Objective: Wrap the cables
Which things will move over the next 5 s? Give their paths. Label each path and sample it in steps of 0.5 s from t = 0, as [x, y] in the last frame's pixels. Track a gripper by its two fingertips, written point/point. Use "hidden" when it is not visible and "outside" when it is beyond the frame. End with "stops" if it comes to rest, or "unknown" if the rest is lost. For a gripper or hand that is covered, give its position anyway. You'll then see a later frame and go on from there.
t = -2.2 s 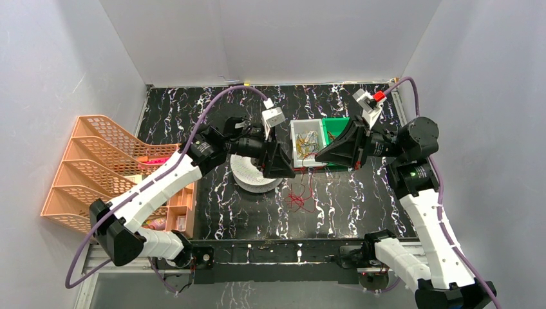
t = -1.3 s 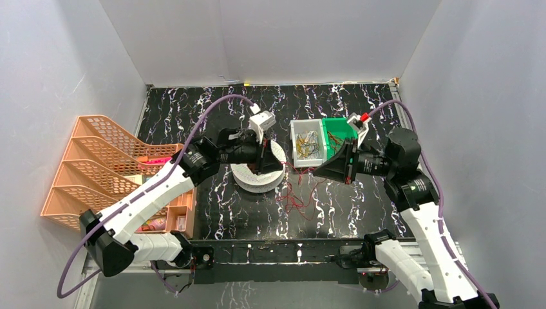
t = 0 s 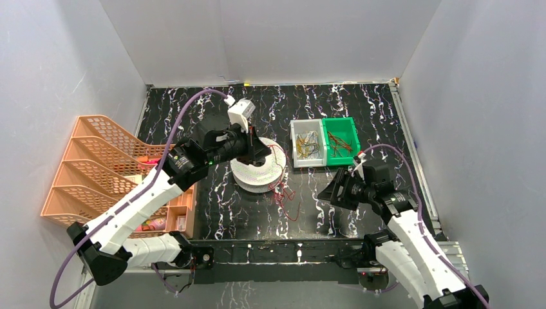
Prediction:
thin red cable: [284, 188] [283, 188] [281, 189] [280, 191] [280, 192] [284, 192] [295, 191] [305, 190] [312, 191] [310, 198] [307, 205]
robot's left gripper: [270, 151]/[271, 151] [269, 154]/[270, 155] [267, 157]/[268, 158] [264, 159]/[265, 160] [263, 166]/[264, 166] [271, 179]/[272, 180] [275, 186]/[289, 192] [278, 166]/[292, 177] [277, 151]/[287, 172] [269, 163]/[273, 180] [272, 179]/[273, 190]
robot's right gripper: [318, 196]/[330, 202] [303, 209]/[314, 212] [297, 209]/[305, 211] [297, 209]/[301, 210] [300, 204]/[300, 204] [334, 156]/[334, 156] [369, 125]/[369, 125] [344, 123]/[344, 123] [301, 153]/[301, 153] [277, 182]/[277, 182] [276, 188]/[276, 188]

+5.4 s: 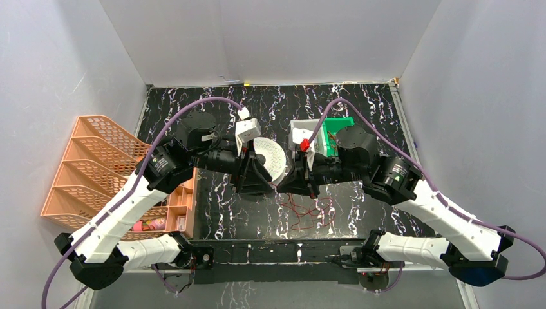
thin red cable: [305, 210] [305, 211] [305, 211] [305, 212] [305, 212] [307, 209] [307, 204] [307, 201] stops
robot's left gripper: [272, 181]/[273, 190] [273, 184]/[273, 189] [273, 186]/[273, 188] [272, 186]/[272, 187] [273, 181]/[274, 182] [275, 177]/[276, 178] [272, 174]/[272, 175] [263, 170]/[264, 170] [266, 177]/[266, 178] [255, 172]/[267, 181] [247, 169]/[269, 178]
robot's right gripper: [276, 189]/[276, 189] [273, 190]/[273, 190] [272, 190]/[272, 190] [274, 194]/[276, 184] [286, 197]/[295, 178] [274, 195]/[283, 181] [278, 185]/[279, 183] [290, 179]/[290, 179] [297, 176]/[297, 176] [304, 172]/[304, 172] [324, 169]/[324, 169]

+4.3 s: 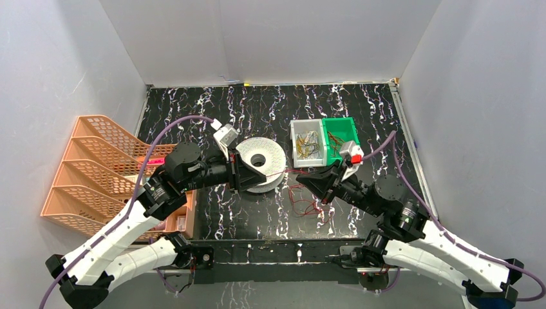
white spool: [258, 165] [258, 165] [258, 165] [258, 165] [258, 165] [258, 165] [257, 162] [256, 163] [254, 172] [258, 178] [264, 179]
robot's left gripper: [266, 177]/[267, 178] [251, 168]/[266, 179] [245, 170]/[268, 178] [245, 168]/[270, 180] [259, 170]/[277, 187] [258, 168]/[268, 180] [257, 161]/[259, 163] [254, 157]/[255, 158] [247, 165]/[248, 165] [250, 173]/[252, 173] [250, 175]/[255, 177]
robot's right gripper: [296, 175]/[296, 175] [310, 168]/[310, 168] [325, 171]/[325, 171] [333, 172]/[333, 172] [336, 174]/[336, 174] [336, 173]/[336, 173] [337, 173]/[337, 173] [338, 165]/[338, 165] [327, 152]/[327, 152] [311, 156]/[311, 156] [305, 160]/[305, 160]

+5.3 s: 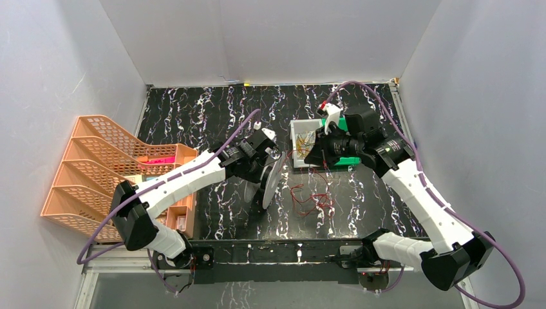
white spool: [265, 179] [266, 177] [267, 175] [269, 172] [269, 171] [269, 170] [267, 170] [264, 171] [259, 174] [254, 178] [253, 178]
thin red cable: [310, 190] [309, 189] [309, 189] [310, 189] [310, 189] [310, 189] [310, 189] [308, 189] [304, 189] [299, 190] [299, 189]
robot's left gripper: [250, 175]/[255, 177] [244, 170]/[257, 175] [242, 160]/[261, 168] [246, 152]/[265, 159] [251, 150]/[266, 156] [254, 151]/[264, 155] [258, 153]/[261, 154] [258, 152]/[259, 153] [255, 156]/[257, 157] [246, 161]/[248, 162] [243, 163]/[245, 164]
robot's right gripper: [305, 160]/[305, 160] [302, 149]/[302, 149] [291, 142]/[291, 142] [284, 145]/[284, 145] [282, 147]/[282, 147] [282, 147]/[282, 147] [281, 148]/[281, 148] [280, 149]/[280, 149] [289, 153]/[293, 151] [297, 161]/[310, 156] [291, 173]/[301, 168]

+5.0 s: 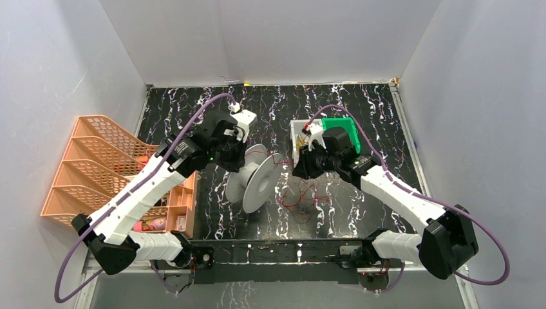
white spool: [253, 178] [254, 179] [261, 169] [264, 152] [260, 139] [254, 133] [246, 129] [239, 129] [240, 144] [248, 171] [254, 183]
thin red cable: [299, 189] [299, 187] [299, 192] [296, 194] [293, 195] [291, 195] [283, 206] [268, 222] [259, 212] [272, 197] [292, 179]
robot's left gripper: [243, 163]/[244, 164] [242, 163]/[244, 164] [246, 153]/[247, 153] [243, 136]/[245, 137] [234, 126]/[236, 126] [228, 122]/[230, 122] [223, 116]/[225, 115] [222, 123]/[224, 123] [226, 141]/[228, 141] [243, 162]/[244, 163] [246, 171]/[247, 172]
robot's right gripper: [293, 173]/[296, 171] [306, 160]/[306, 160] [298, 172]/[298, 172] [286, 177]/[293, 173] [281, 182]/[293, 178] [280, 189]/[280, 189] [269, 209]/[269, 209] [250, 218]/[250, 218] [258, 189]/[258, 189] [280, 156]/[280, 156] [302, 149]/[302, 149]

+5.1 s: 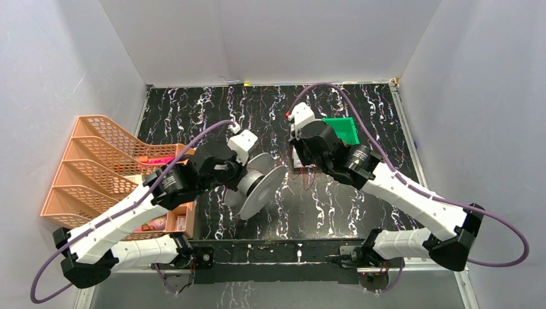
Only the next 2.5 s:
white spool: [255, 185] [258, 183] [256, 180] [249, 167] [252, 161] [257, 155]
thin red cable: [297, 174] [287, 179] [272, 183] [270, 201] stops
robot's left gripper: [245, 170]/[247, 172] [246, 169]/[247, 171] [232, 162]/[234, 163] [225, 150]/[227, 151] [230, 143]/[232, 144] [234, 139]/[236, 140]
robot's right gripper: [299, 146]/[299, 146] [298, 163]/[298, 163] [308, 178]/[310, 178] [302, 175]/[312, 174] [292, 176]/[305, 169] [275, 179]/[285, 172]

